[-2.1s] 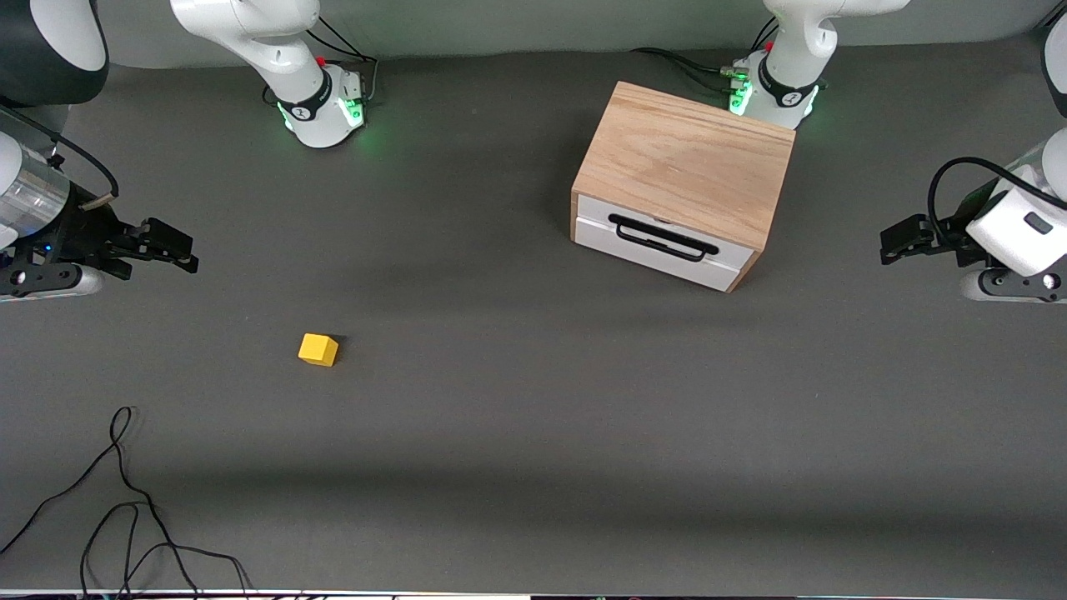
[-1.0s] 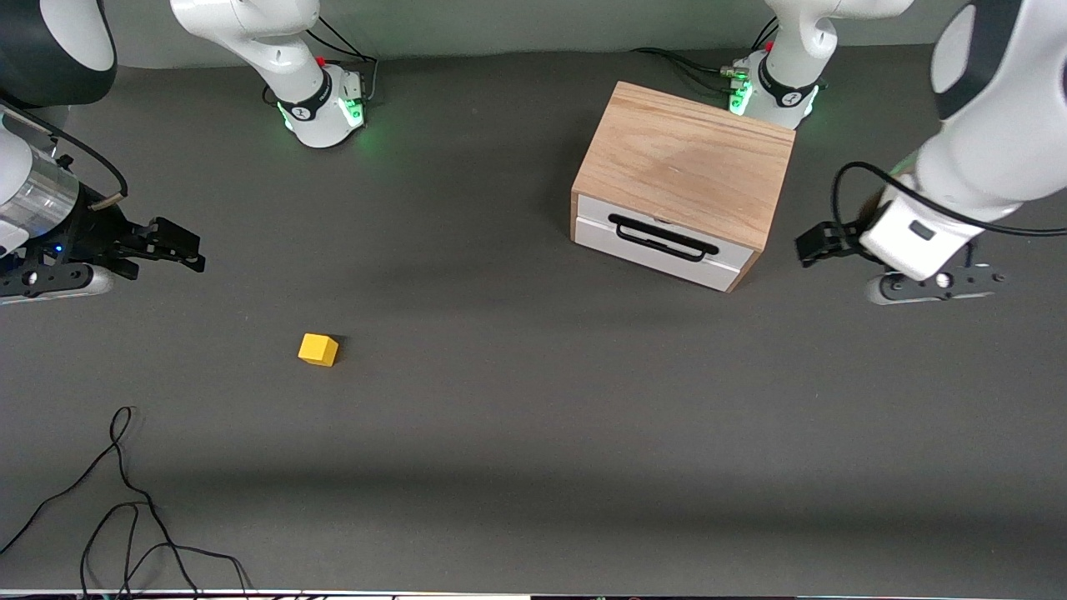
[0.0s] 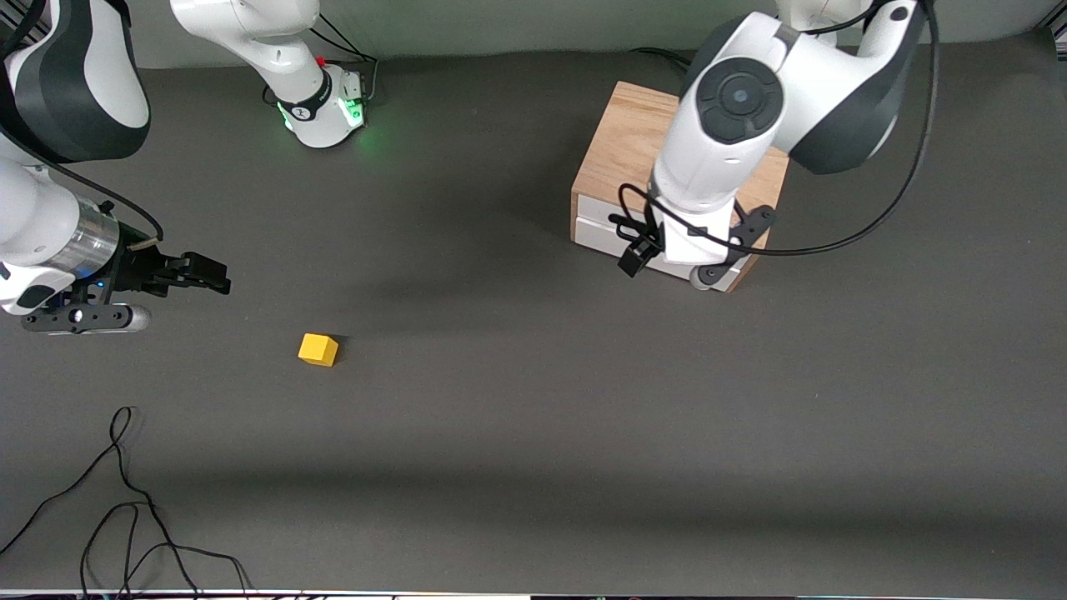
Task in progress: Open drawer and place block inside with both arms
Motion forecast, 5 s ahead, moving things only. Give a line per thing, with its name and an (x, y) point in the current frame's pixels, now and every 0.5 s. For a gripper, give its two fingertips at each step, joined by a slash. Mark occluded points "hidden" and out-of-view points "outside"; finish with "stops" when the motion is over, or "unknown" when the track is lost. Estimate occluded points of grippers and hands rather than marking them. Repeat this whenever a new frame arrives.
robot's left gripper: (636, 265)/(675, 224) (628, 239)/(659, 191) (642, 228)/(673, 180) (640, 261)/(667, 217) (639, 274)/(665, 232) (638, 280)/(662, 238) (644, 285)/(666, 243) (644, 286)/(665, 244) (642, 288)/(662, 245) (643, 293)/(660, 250) (640, 303)/(657, 259)
robot's right gripper: (169, 290)/(226, 288) (178, 295)/(235, 291) (192, 294)/(250, 289) (207, 290)/(266, 286) (207, 290)/(266, 286) (207, 290)/(266, 286) (206, 290)/(265, 286) (206, 290)/(264, 286) (204, 291)/(263, 287) (210, 299)/(268, 297) (221, 298)/(280, 295)

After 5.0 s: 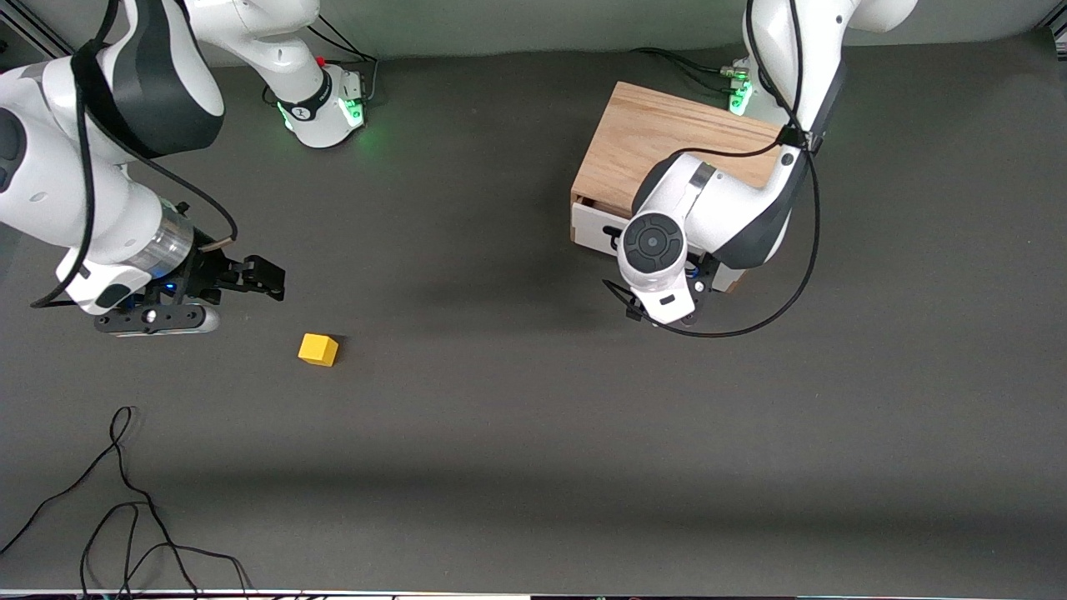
white-fronted wooden drawer: (669, 212) (665, 221) (661, 231) (658, 241) (653, 253) (649, 264) stops
robot's left gripper: (640, 303)/(657, 259) (635, 318)/(652, 274) (631, 331)/(647, 287) (625, 342)/(642, 297) (621, 355)/(637, 310) (615, 364)/(632, 319) (606, 380)/(622, 334) (642, 406)/(659, 355) (765, 373)/(799, 323) (872, 314)/(927, 280) (891, 271)/(954, 253)
robot's right gripper: (220, 298)/(279, 295) (228, 300)/(286, 296) (230, 307)/(287, 305) (228, 315)/(281, 316) (230, 319)/(281, 322) (234, 321)/(284, 325) (246, 336)/(293, 340) (261, 345)/(306, 350) (277, 353)/(320, 359) (291, 353)/(331, 358) (296, 352)/(332, 357)

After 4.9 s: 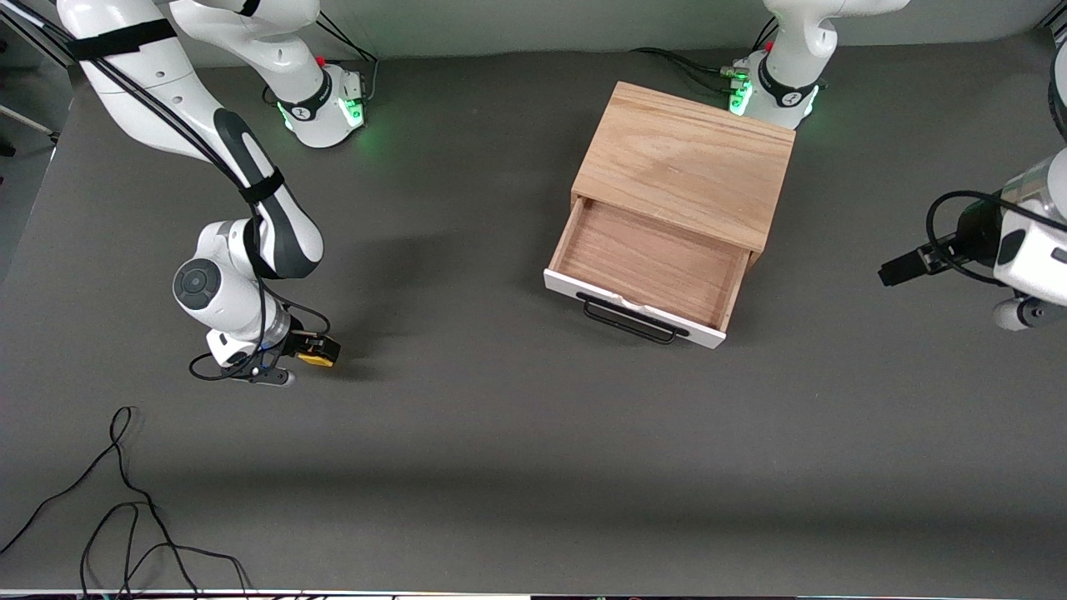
yellow block: (318, 350) (320, 350) (322, 350) (330, 332) (337, 314) (405, 279) (492, 256) (582, 233) (616, 245) (624, 255) (624, 258)
robot's left gripper: (886, 277)/(948, 255) (904, 262)/(973, 260) (903, 261)/(974, 264) (895, 260)/(966, 264) (894, 260)/(965, 264) (902, 260)/(975, 263) stops
robot's right gripper: (294, 352)/(332, 357) (305, 354)/(328, 357) (306, 354)/(330, 356) (303, 344)/(331, 345) (314, 321)/(347, 320) (391, 283)/(426, 282) (477, 256)/(513, 259) (563, 246)/(596, 246) (601, 255)/(632, 258) (610, 262)/(638, 267) (609, 261)/(636, 267)

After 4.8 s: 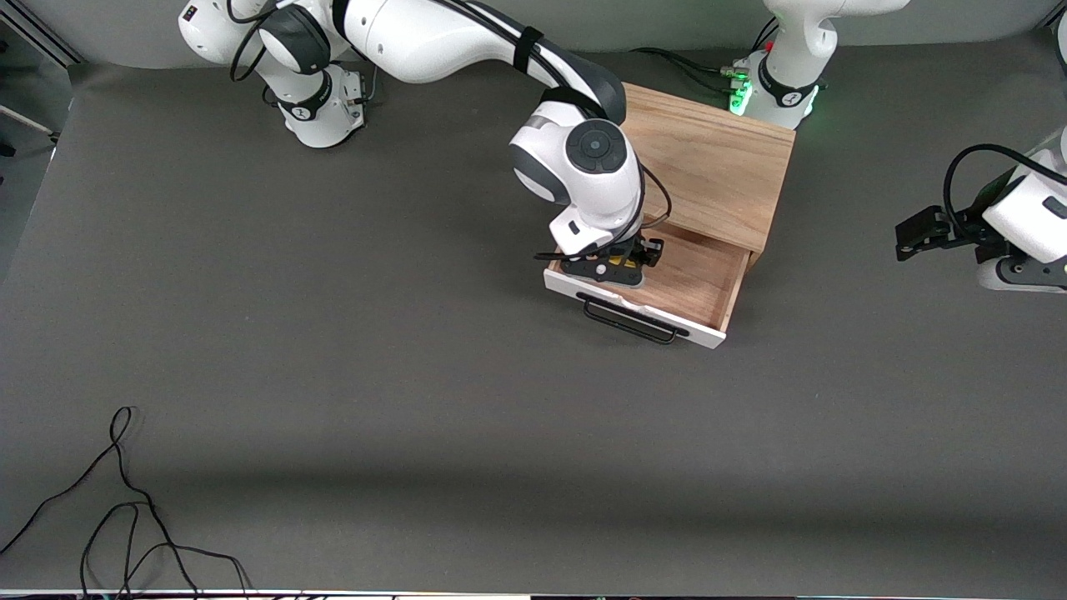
robot's right gripper: (609, 262)/(637, 267) (609, 261)/(638, 268) (604, 258)/(651, 268) (578, 256)/(632, 267) (466, 287)/(525, 296) (308, 308)/(367, 312) (205, 282)/(262, 282) (165, 264)/(223, 264) (149, 265)/(207, 262) stops

